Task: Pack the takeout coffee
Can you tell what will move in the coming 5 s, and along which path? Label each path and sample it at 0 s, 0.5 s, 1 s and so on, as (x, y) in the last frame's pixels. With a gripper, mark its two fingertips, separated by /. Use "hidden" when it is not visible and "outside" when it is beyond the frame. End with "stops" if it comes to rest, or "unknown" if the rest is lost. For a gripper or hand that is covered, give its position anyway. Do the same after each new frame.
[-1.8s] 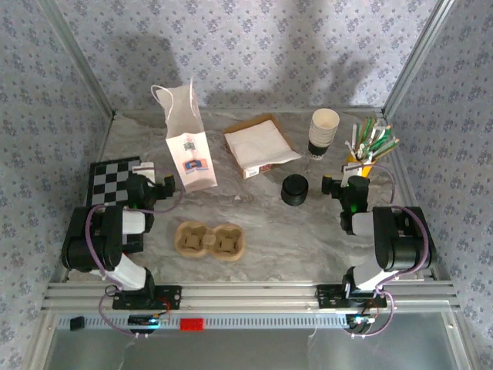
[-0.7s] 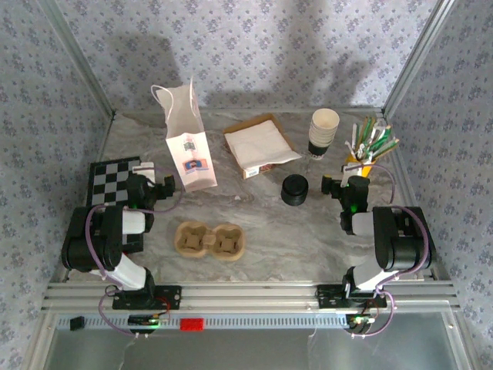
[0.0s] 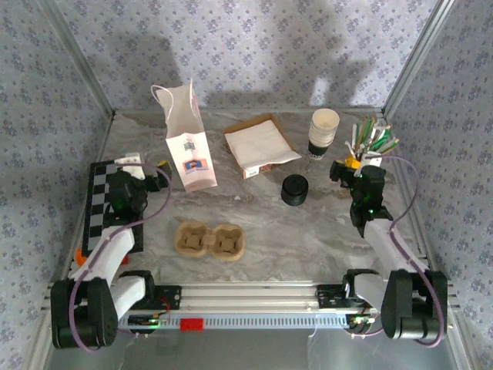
black paper cup: (324, 126) (324, 126) (324, 126) (324, 126) (324, 126) (323, 127) (327, 115) (328, 124) (322, 171) (316, 217) (314, 229)
robot's left gripper: (135, 166)/(162, 162) (140, 182)/(162, 170) (183, 192)/(208, 188) (212, 181)/(238, 182) (217, 174)/(244, 177) (218, 170)/(245, 173) (219, 167)/(246, 169) (219, 167)/(246, 169) (221, 181)/(247, 184) (221, 187)/(247, 189) (221, 188)/(247, 189)
robot's right gripper: (339, 163)/(367, 169) (352, 163)/(375, 179) (332, 132)/(355, 143) (330, 120)/(343, 126) (332, 123)/(340, 125) (338, 123)/(339, 123) (342, 114)/(342, 114) (354, 107)/(354, 107) (353, 171)/(353, 171) (332, 217)/(332, 217) (329, 225)/(332, 226)

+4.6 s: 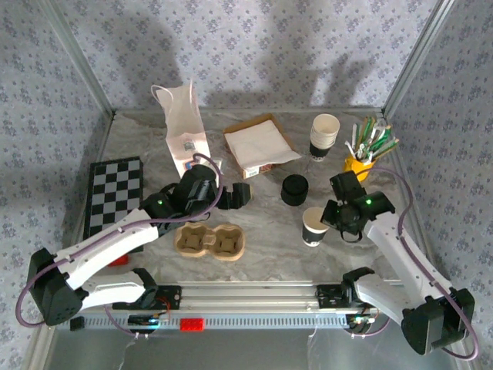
black plastic lid: (295, 185) (295, 185) (295, 185) (295, 185) (295, 185) (296, 184) (299, 185) (307, 202) (315, 218) (317, 226) (316, 228)
robot's left gripper: (220, 187)/(246, 188) (220, 188)/(247, 189) (219, 183)/(246, 184) (209, 179)/(236, 178) (204, 182)/(231, 180) (204, 182)/(231, 180) (204, 182)/(231, 180) (208, 185)/(235, 182) (220, 195)/(245, 193) (225, 197)/(250, 195) (226, 198)/(251, 196)
robot's right gripper: (332, 221)/(332, 221) (326, 224)/(332, 227) (311, 201)/(330, 205) (289, 186)/(311, 182) (285, 186)/(308, 178) (286, 186)/(305, 179) (289, 180)/(308, 175) (300, 176)/(320, 176) (310, 212)/(332, 214) (307, 223)/(329, 225) (303, 223)/(325, 225)

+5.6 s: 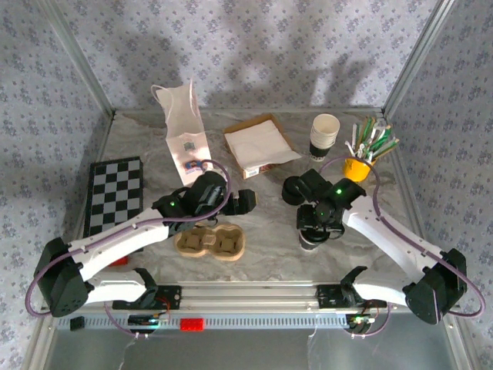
robot's left gripper: (226, 199)/(252, 197) (228, 200)/(253, 198) (252, 206)/(271, 203) (291, 218)/(305, 219) (298, 219)/(308, 221) (300, 220)/(308, 221) (301, 220)/(308, 221) (302, 219)/(308, 221) (300, 218)/(308, 220) (290, 220)/(302, 223) (292, 224)/(302, 226)
robot's right gripper: (304, 224)/(327, 226) (300, 225)/(326, 228) (309, 220)/(334, 227) (320, 224)/(330, 230) (323, 228)/(329, 231) (321, 228)/(327, 231) (321, 223)/(332, 229) (317, 217)/(327, 222) (317, 217)/(326, 222) (317, 219)/(331, 226) (312, 233)/(329, 239)

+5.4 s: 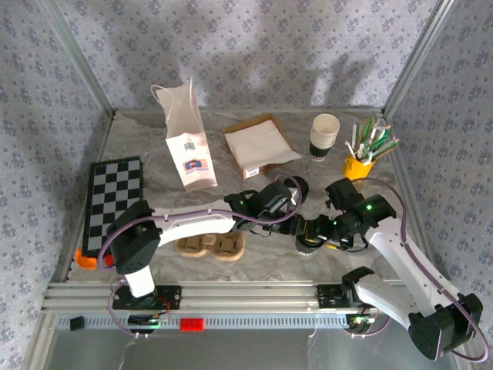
robot's right gripper: (311, 239)/(326, 244) (310, 241)/(324, 246) (309, 240)/(324, 245) (313, 220)/(327, 227) (314, 221)/(323, 226) (314, 221)/(323, 226) (315, 221)/(326, 227) (321, 230)/(330, 236) (322, 233)/(328, 236) (320, 232)/(324, 235) (316, 234)/(322, 239)

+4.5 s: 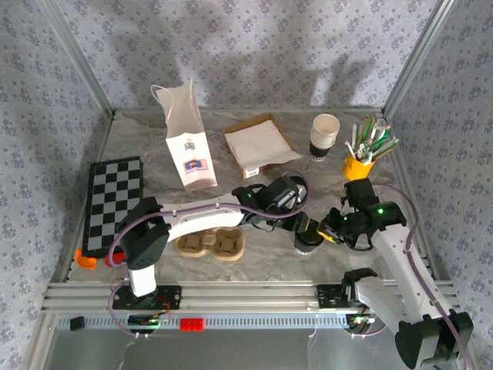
black paper cup: (308, 237) (306, 237) (306, 237) (307, 237) (300, 231) stops
black plastic lid: (310, 233) (307, 232) (307, 232) (307, 233) (303, 227) (301, 227) stops
robot's left gripper: (294, 221)/(304, 224) (297, 219)/(306, 222) (287, 219)/(299, 221) (291, 225)/(301, 226) (299, 210)/(308, 212) (294, 206)/(304, 208) (281, 218)/(294, 220) stops
robot's right gripper: (320, 232)/(324, 235) (316, 234)/(322, 239) (317, 224)/(326, 231) (314, 228)/(322, 234) (304, 233)/(312, 239) (305, 225)/(314, 232) (306, 231)/(315, 235) (304, 233)/(314, 237) (304, 235)/(313, 238) (304, 234)/(313, 236) (307, 219)/(317, 223)

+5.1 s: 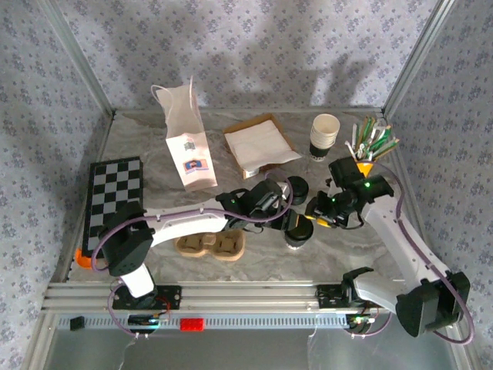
robot's left gripper: (283, 217)/(294, 220) (278, 215)/(290, 216) (281, 229)/(292, 231) (284, 221)/(292, 222) (281, 214)/(293, 216) (279, 221)/(290, 222) (281, 222)/(289, 223) (282, 222)/(289, 223) (279, 220)/(289, 221) (253, 200)/(265, 201) (203, 203)/(217, 201)
robot's right gripper: (308, 216)/(317, 221) (303, 213)/(312, 216) (304, 212)/(313, 215) (307, 224)/(315, 227) (301, 230)/(311, 233) (299, 234)/(310, 236) (299, 235)/(309, 237) (299, 233)/(309, 235) (299, 221)/(312, 225) (299, 215)/(318, 218) (261, 216)/(280, 209)

